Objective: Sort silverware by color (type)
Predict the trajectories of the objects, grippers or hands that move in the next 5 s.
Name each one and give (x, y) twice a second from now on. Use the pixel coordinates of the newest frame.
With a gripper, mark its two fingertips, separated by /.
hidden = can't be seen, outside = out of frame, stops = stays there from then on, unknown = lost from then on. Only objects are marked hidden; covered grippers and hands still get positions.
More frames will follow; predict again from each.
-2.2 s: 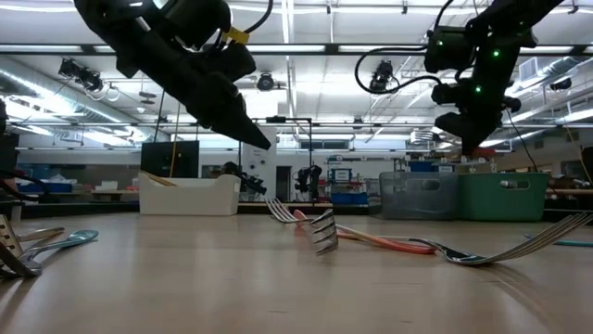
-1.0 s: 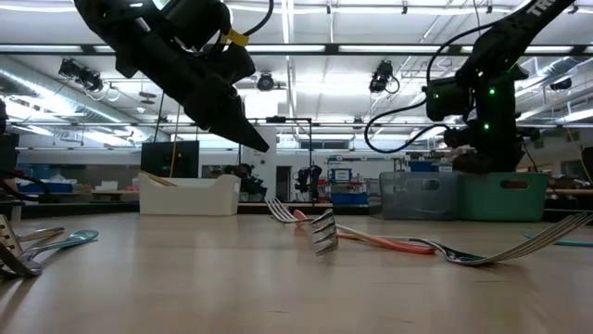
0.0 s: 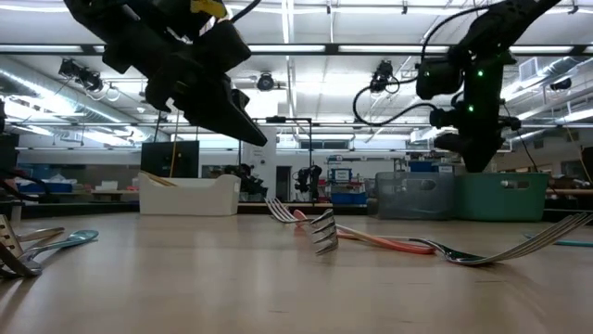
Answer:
red-handled fork: (348, 230) (348, 230) (348, 230) (348, 230) (348, 230) (348, 228) (350, 209) (347, 162) (352, 125) (358, 109) (361, 107)
red-handled fork: (461, 250) (461, 250) (461, 250) (461, 250) (461, 250) (464, 247) (474, 234) stops
robot's left gripper: (263, 143)/(260, 142) (266, 155)/(264, 155) (290, 169)/(287, 168) (289, 182)/(278, 190) (289, 208)/(267, 230) (290, 216)/(277, 229) (275, 226)/(275, 226) (282, 186)/(281, 187) (304, 151)/(304, 151) (316, 131)/(316, 131) (314, 133)/(313, 133)
robot's right gripper: (472, 175)/(477, 173) (448, 151)/(452, 149) (432, 139)/(436, 138) (416, 129)/(420, 128) (414, 128)/(419, 128) (414, 128)/(419, 128) (414, 129)/(418, 129) (395, 114)/(396, 115) (374, 82)/(373, 85) (366, 106)/(364, 103) (350, 123)/(347, 118)

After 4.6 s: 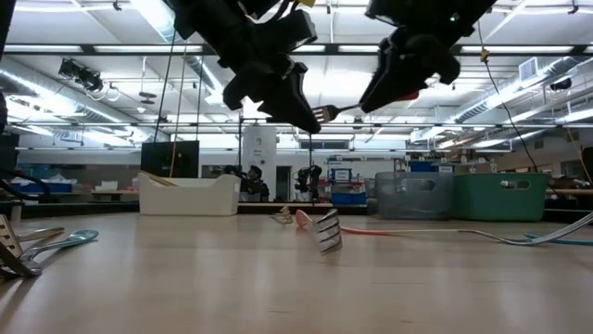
red-handled fork: (359, 106) (361, 108) (363, 113) (392, 132) (416, 125) (445, 121) (468, 137) (481, 160) hidden hidden hidden
robot's left gripper: (316, 131)/(316, 131) (314, 132)/(314, 133) (317, 129)/(315, 132) (294, 145)/(293, 149) (281, 168)/(280, 171) (285, 165)/(284, 167) (285, 165)/(284, 167) (285, 165)/(284, 167) (284, 166)/(283, 168) (284, 167)/(283, 169) (277, 173)/(275, 175)
robot's right gripper: (362, 110)/(360, 106) (350, 129)/(348, 125) (352, 130)/(352, 130) (388, 152)/(388, 152) (409, 137)/(409, 137) (439, 133)/(439, 133) (464, 150)/(464, 150) (478, 176)/(478, 175) (477, 187)/(478, 185) (476, 189)/(479, 187) (459, 171)/(462, 169)

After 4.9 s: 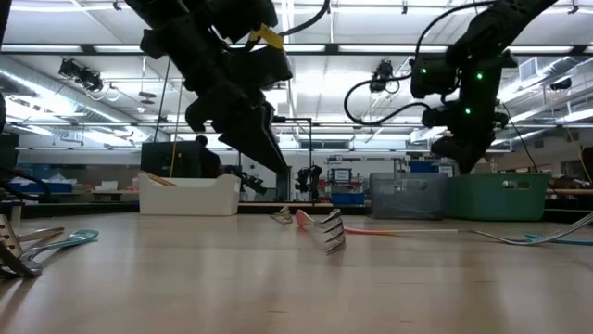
red-handled fork: (322, 228) (322, 228) (322, 228) (322, 228) (322, 228) (322, 227) (338, 195) (354, 162) (367, 125) (369, 72) (368, 32)
robot's left gripper: (283, 169)/(281, 171) (257, 183)/(253, 183) (293, 158)/(284, 161) (309, 174)/(294, 183) (308, 203)/(293, 210) (301, 220)/(292, 224) (289, 226)/(288, 227) (292, 174)/(291, 174) (298, 150)/(298, 150) (317, 114)/(318, 114) (335, 71)/(335, 70)
robot's right gripper: (464, 173)/(466, 171) (441, 152)/(443, 151) (418, 134)/(420, 133) (400, 117)/(402, 117) (398, 115)/(400, 115) (397, 114)/(399, 115) (397, 114)/(399, 115) (396, 112)/(398, 112) (389, 74)/(390, 74) (386, 68)/(387, 68) (376, 46)/(379, 48)

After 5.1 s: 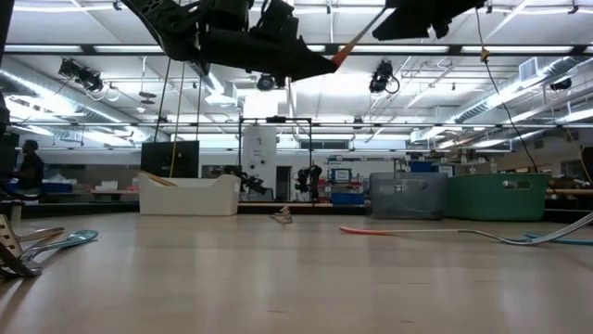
red-handled fork: (368, 27) (359, 8) (355, 0) (353, 0) (359, 7) (370, 36) (390, 69) (418, 104) (439, 126) (462, 139) (473, 145)
robot's left gripper: (336, 67)/(336, 66) (340, 33)/(340, 33) (343, 26)/(343, 25) (342, 24)/(342, 24) (336, 60)/(339, 54) (326, 98)/(328, 92) (318, 113)/(318, 107) (303, 130)/(302, 123) stops
robot's right gripper: (374, 35)/(378, 38) outside/(364, 5) outside outside (354, 1)/(354, 2) (363, 48)/(363, 48) (387, 85)/(387, 85) (419, 116)/(419, 116) (443, 137)/(443, 137) (473, 155)/(474, 155) (490, 162)/(491, 162)

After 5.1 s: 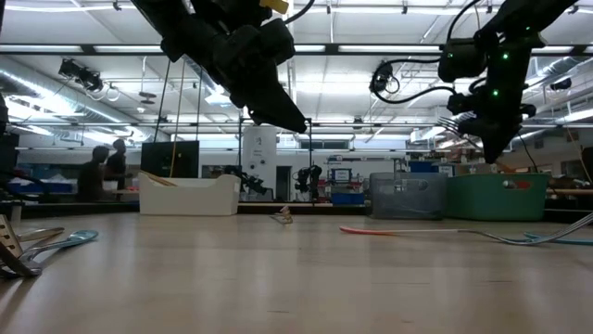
robot's left gripper: (303, 130)/(302, 123) (299, 134)/(297, 127) (294, 138)/(292, 131) (259, 159)/(251, 152) (185, 183)/(162, 178) (209, 179)/(188, 184) (267, 166)/(254, 175) (274, 171)/(263, 178) (288, 185)/(277, 194) (285, 200)/(275, 207) (279, 216)/(272, 219)
robot's right gripper: (490, 162)/(491, 162) (489, 166)/(491, 165) (486, 167)/(489, 166) (450, 158)/(452, 159) (395, 119)/(397, 121) (377, 86)/(378, 88) (370, 74)/(370, 76) (358, 95)/(358, 97) (349, 111)/(350, 112) (347, 108)/(347, 110) (346, 106)/(347, 108)

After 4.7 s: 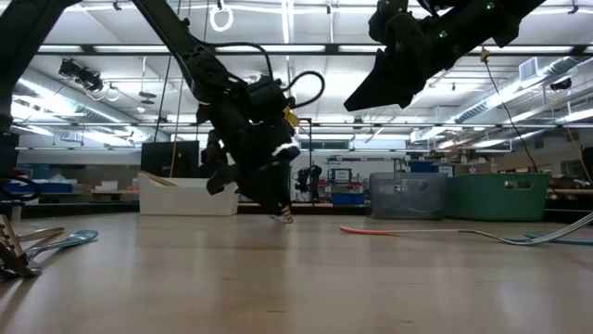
gold fork: (282, 216) (276, 216) (269, 214) (262, 173) (232, 153) (204, 151) (193, 161) (189, 173) (186, 182) (184, 187) (183, 188)
robot's left gripper: (288, 210)/(279, 215) (272, 219)/(269, 220) (277, 219)/(276, 219) (275, 177)/(275, 177) (243, 146)/(243, 146) (218, 154)/(218, 154) (214, 155)/(214, 155) (203, 177)/(204, 177) (207, 190)/(207, 190) (196, 180)/(198, 182) (185, 179)/(186, 182)
robot's right gripper: (346, 106)/(346, 108) (346, 106)/(346, 108) (347, 108)/(347, 109) (356, 117)/(356, 118) (355, 110)/(355, 111) (356, 110)/(356, 111) (356, 110)/(356, 111) (351, 104)/(352, 105) stops

